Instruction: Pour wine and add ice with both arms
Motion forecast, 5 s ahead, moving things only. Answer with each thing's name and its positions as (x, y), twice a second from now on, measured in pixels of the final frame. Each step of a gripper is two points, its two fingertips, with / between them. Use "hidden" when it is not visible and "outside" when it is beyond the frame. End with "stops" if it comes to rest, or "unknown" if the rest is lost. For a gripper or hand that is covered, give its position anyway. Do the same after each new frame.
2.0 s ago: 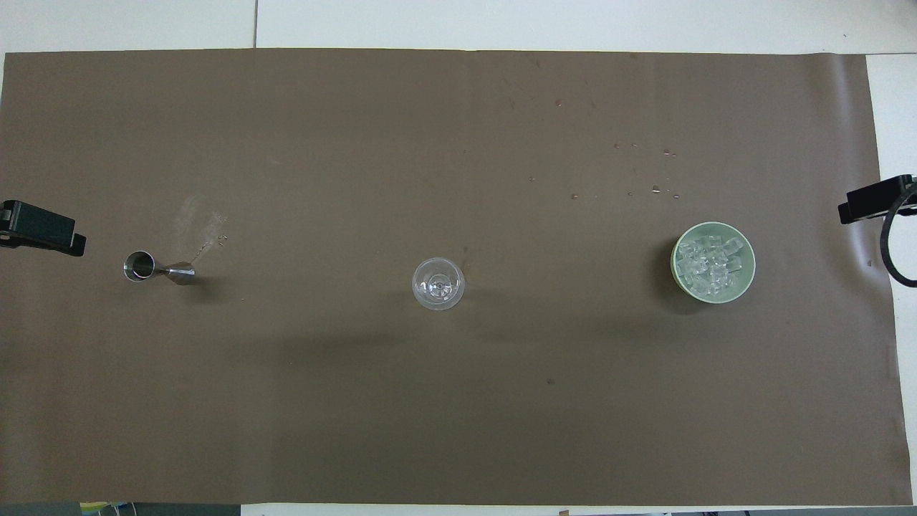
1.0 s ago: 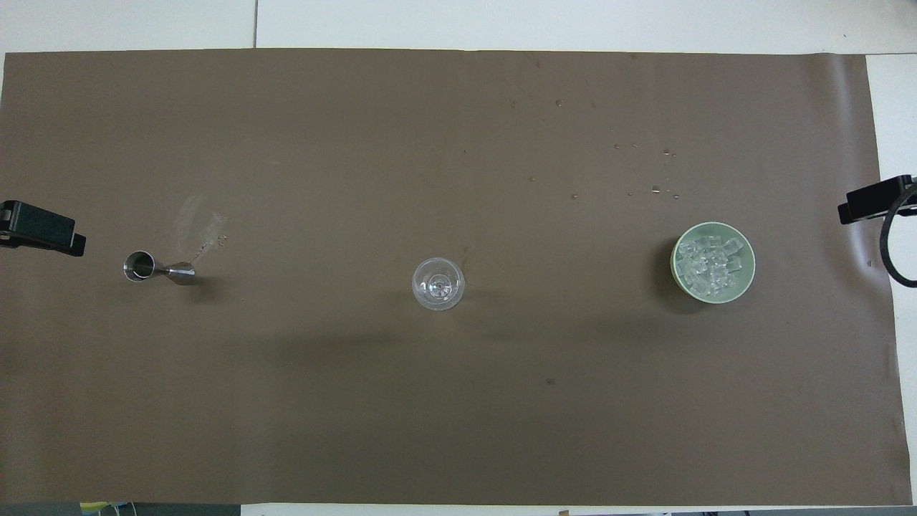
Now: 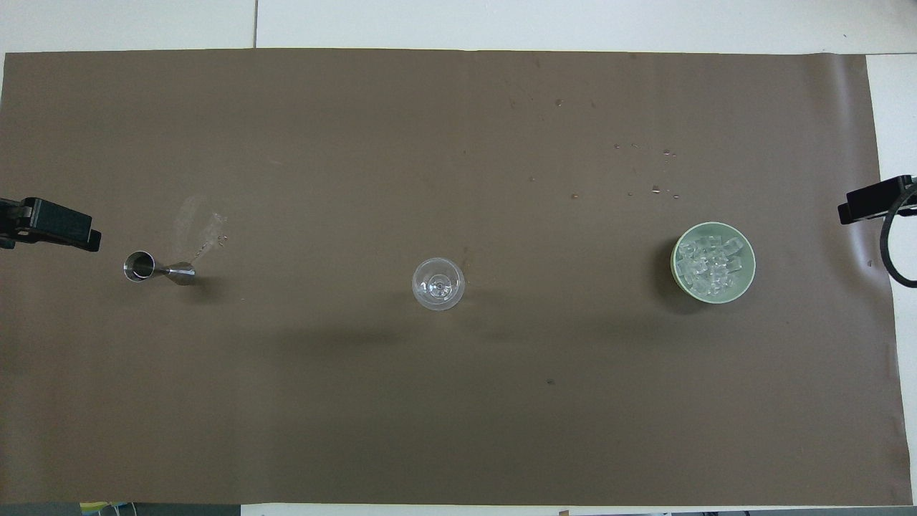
robot's left gripper: (89, 242)/(10, 241) (114, 208)/(44, 210) (96, 196)/(37, 213) (100, 211)/(61, 250) (105, 214)/(82, 263) (113, 204)/(104, 257) (109, 232)/(101, 284) (124, 250)/(115, 302) (132, 256)/(138, 306) (133, 253)/(146, 301) (141, 254)/(157, 299)

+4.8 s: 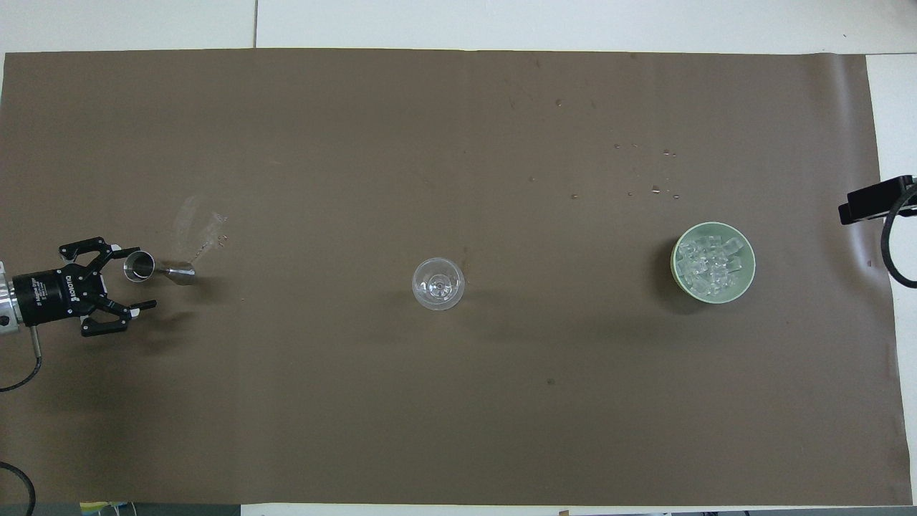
steel jigger: (158, 269) (158, 269) (158, 269) (158, 268) (159, 255) (183, 245) (267, 246) (355, 254) (384, 263) (398, 269) (396, 275)
robot's left gripper: (138, 253)/(153, 300) (143, 250)/(161, 294) (156, 247)/(175, 289) (168, 260)/(173, 271) (155, 251)/(160, 262) (195, 236)/(199, 250) (283, 236)/(288, 251) (358, 251)/(362, 266) (378, 251)/(381, 266) (384, 257)/(385, 271) (374, 259)/(374, 273)

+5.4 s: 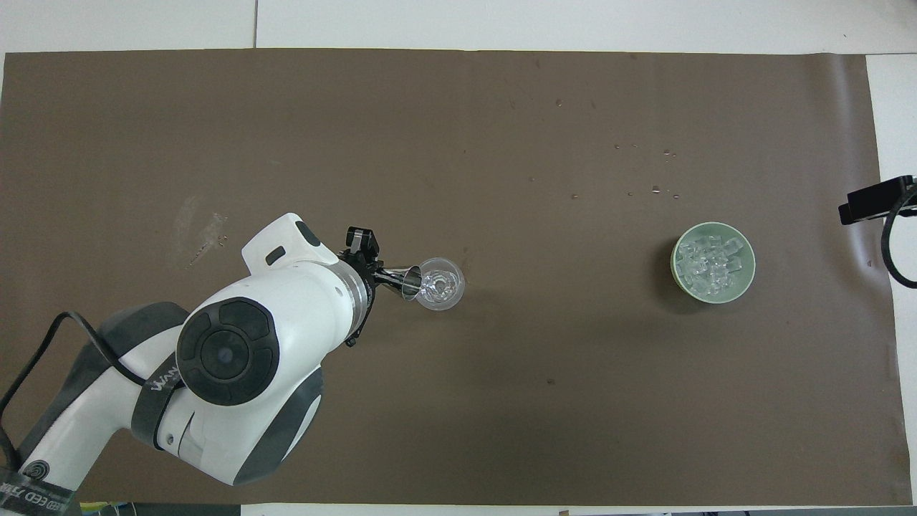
steel jigger: (397, 280) (404, 279) (413, 280) (418, 281) (417, 277) (410, 270) (388, 259) (325, 235) (231, 227) (172, 216) (146, 210)
robot's left gripper: (375, 261)/(373, 275) (379, 258)/(376, 272) (386, 259)/(381, 273) (388, 259)/(383, 273) (388, 256)/(383, 270) (387, 253)/(383, 267) (369, 243)/(366, 258) (318, 225)/(317, 241) (227, 222)/(230, 236) (173, 212)/(179, 223) (145, 205)/(152, 214)
robot's right gripper: outside/(848, 213) outside/(848, 213) outside/(848, 213) outside/(846, 213) outside/(843, 216) (875, 217)/(803, 224) (791, 239)/(730, 248) (762, 260)/(707, 266) (742, 272)/(693, 277) stops

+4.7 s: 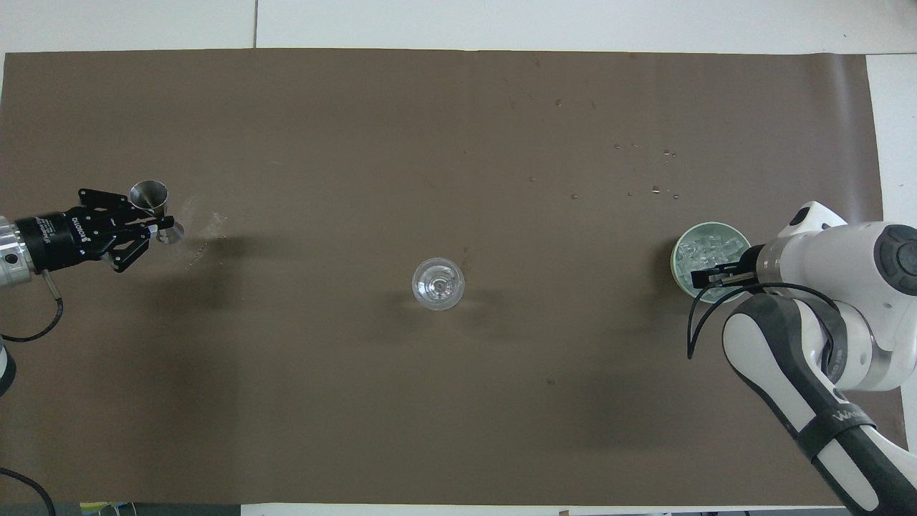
steel jigger: (155, 211) (140, 210) (136, 222) (139, 232) (143, 236) (139, 245) (145, 239) stops
clear ice cube: hidden hidden hidden hidden hidden hidden (706, 274) (706, 274) (711, 253) (668, 220) hidden
robot's left gripper: (164, 208)/(170, 218) (144, 203)/(152, 212) (135, 218)/(143, 225) (140, 223)/(149, 229) (149, 227)/(158, 234) (136, 222)/(165, 244) (128, 223)/(167, 254) (123, 234)/(159, 271) (101, 247)/(126, 295) (47, 234)/(54, 293) (52, 208)/(34, 270)
robot's right gripper: (735, 270)/(695, 276) (739, 267)/(700, 274) (735, 267)/(697, 275) (734, 265)/(698, 273) (733, 265)/(699, 272) (730, 265)/(702, 271) (722, 266)/(708, 269) (722, 266)/(710, 269) (738, 252)/(724, 254) (688, 217)/(672, 217) (561, 187)/(543, 185)

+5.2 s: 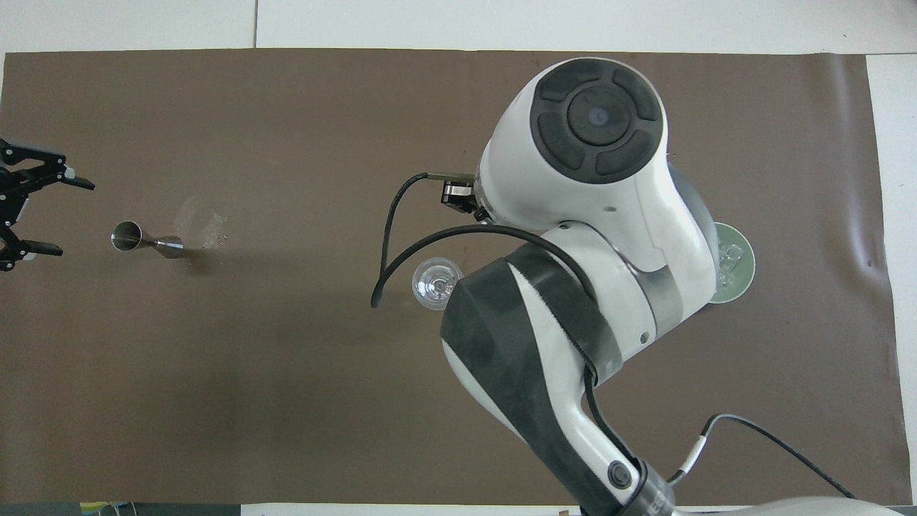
robot's left gripper: (84, 188)/(55, 248) (113, 162)/(70, 218) (103, 199)/(36, 226) (87, 240)/(9, 251) (78, 255)/outside (79, 246)/outside (86, 240)/(7, 241) (87, 240)/(8, 241) (92, 232)/(12, 232) (105, 234)/(27, 233) (113, 234)/(35, 232)
robot's right gripper: (505, 210)/(488, 207) (448, 244)/(429, 242) (440, 253)/(422, 251) (437, 272)/(420, 270) (444, 279)/(427, 277) (443, 277)/(426, 276) (448, 278)/(420, 275) (459, 249)/(430, 246) (588, 198)/(533, 187) (785, 207)/(707, 190) outside/(884, 214)

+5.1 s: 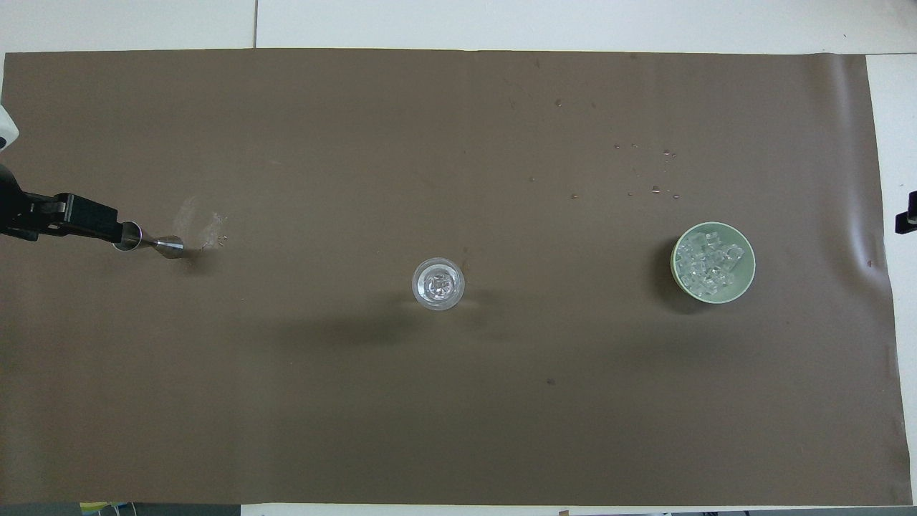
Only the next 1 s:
robot's right gripper: outside/(903, 222) outside/(892, 249) outside/(884, 247)

